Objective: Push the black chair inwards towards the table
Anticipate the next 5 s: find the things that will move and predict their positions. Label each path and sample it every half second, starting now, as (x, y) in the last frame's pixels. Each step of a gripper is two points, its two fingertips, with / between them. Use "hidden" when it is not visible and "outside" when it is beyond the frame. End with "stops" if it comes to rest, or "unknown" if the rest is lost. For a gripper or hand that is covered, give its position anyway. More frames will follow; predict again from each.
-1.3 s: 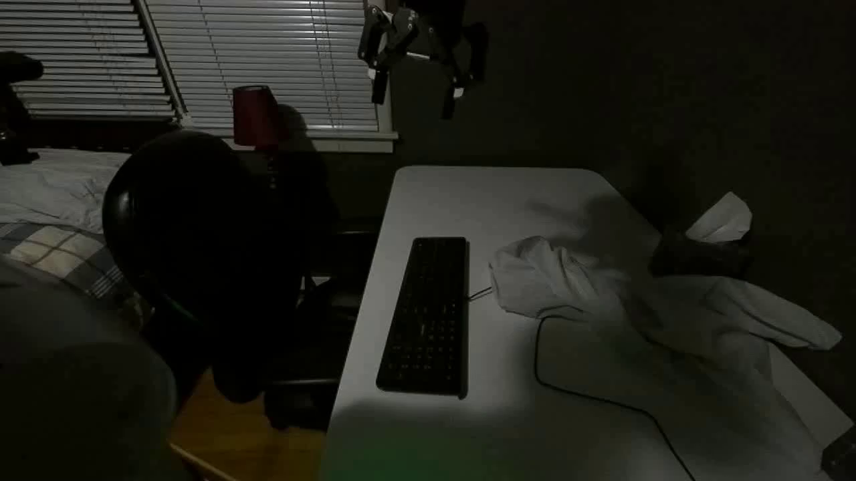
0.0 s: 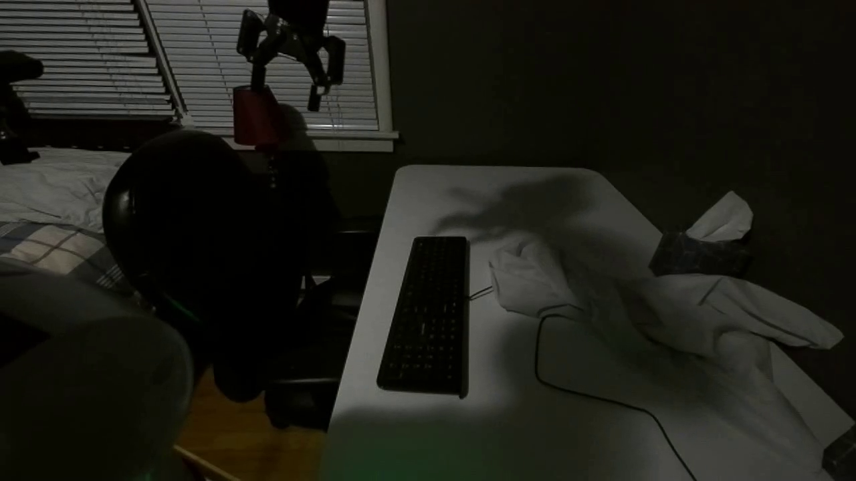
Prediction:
black office chair: (233, 273) (233, 273) (233, 273) (233, 273) (233, 273) (233, 273) (233, 273) (233, 273) (236, 273) (246, 273) (257, 273)
gripper: (312, 113)/(260, 96) (277, 115)/(229, 104) (284, 115)/(236, 104) (260, 111)/(212, 102) (230, 123)/(186, 115) (208, 132)/(166, 122) (187, 134)/(142, 129) (191, 141)/(147, 144) (204, 141)/(163, 148) (207, 142)/(167, 149) (228, 139)/(191, 146)

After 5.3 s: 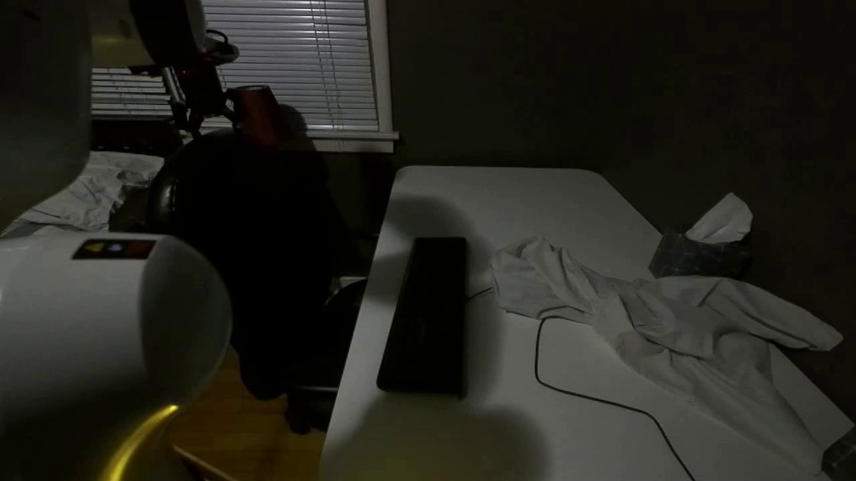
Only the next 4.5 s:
black office chair: (262, 273) (278, 272) (294, 272) (309, 271) (314, 270) stops
gripper: (242, 140)/(206, 148) (256, 152)/(219, 162) (272, 157)/(232, 174) (303, 161)/(265, 181) (318, 163)/(280, 179) (316, 142)/(277, 155) (311, 70)/(268, 78) (318, 25)/(269, 30) outside/(282, 3) outside/(281, 7)

